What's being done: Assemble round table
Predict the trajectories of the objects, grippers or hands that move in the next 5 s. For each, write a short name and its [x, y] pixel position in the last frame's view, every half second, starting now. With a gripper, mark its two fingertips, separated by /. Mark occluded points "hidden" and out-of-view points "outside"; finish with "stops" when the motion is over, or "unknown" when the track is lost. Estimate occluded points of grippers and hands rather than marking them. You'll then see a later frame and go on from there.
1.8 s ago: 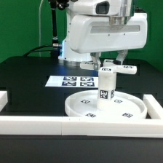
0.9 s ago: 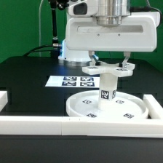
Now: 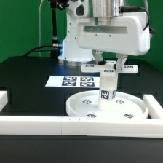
gripper: [103, 69]/[116, 72] [107, 69]/[111, 72] [111, 69]/[107, 73] [114, 58]/[110, 62] [110, 61]/[117, 64] [106, 62]/[126, 63] [103, 61]/[130, 60] [102, 61]/[131, 58] [102, 63]/[124, 58] [103, 64]/[117, 59] [109, 69]/[111, 63]

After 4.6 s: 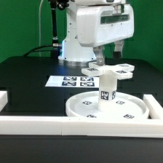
gripper: [104, 65]/[116, 60] [108, 70]/[110, 64] [106, 72]/[108, 66] [106, 71]/[108, 67] [104, 71]/[108, 67] [102, 70]/[116, 68] [100, 70]/[117, 68] [100, 69]/[119, 69] [102, 68]/[117, 70] [103, 68]/[116, 71] [109, 68]/[111, 72]

